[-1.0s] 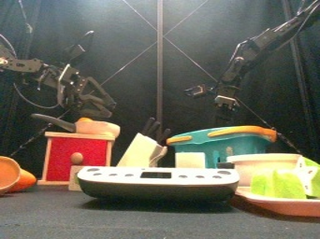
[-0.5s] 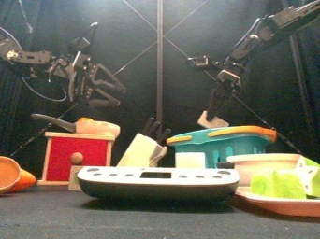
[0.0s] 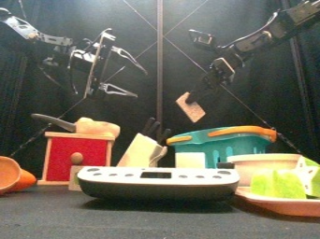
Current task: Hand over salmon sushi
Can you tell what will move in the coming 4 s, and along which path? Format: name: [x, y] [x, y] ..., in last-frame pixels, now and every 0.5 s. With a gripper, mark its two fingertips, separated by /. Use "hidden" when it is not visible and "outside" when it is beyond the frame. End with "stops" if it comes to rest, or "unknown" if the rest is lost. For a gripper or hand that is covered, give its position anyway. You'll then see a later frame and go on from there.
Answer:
salmon sushi: [190, 107] [178, 105] [170, 108] [168, 111] [167, 112] [166, 113] [165, 114] [164, 116] [163, 118]
left gripper: [147, 74]/[137, 96] [159, 81]/[149, 106] [162, 86]/[149, 108] [165, 95]/[153, 118] [165, 97]/[154, 120] [163, 99]/[153, 122] [163, 100]/[153, 121] [158, 104]/[151, 120] [156, 106]/[150, 119]
right gripper: [187, 102]/[187, 104] [174, 100]/[174, 102] [166, 104]/[167, 106] [164, 106]/[165, 108] [163, 107]/[164, 109] [162, 108]/[163, 110] [161, 109]/[162, 111] [159, 109]/[161, 111] [158, 109]/[160, 111]

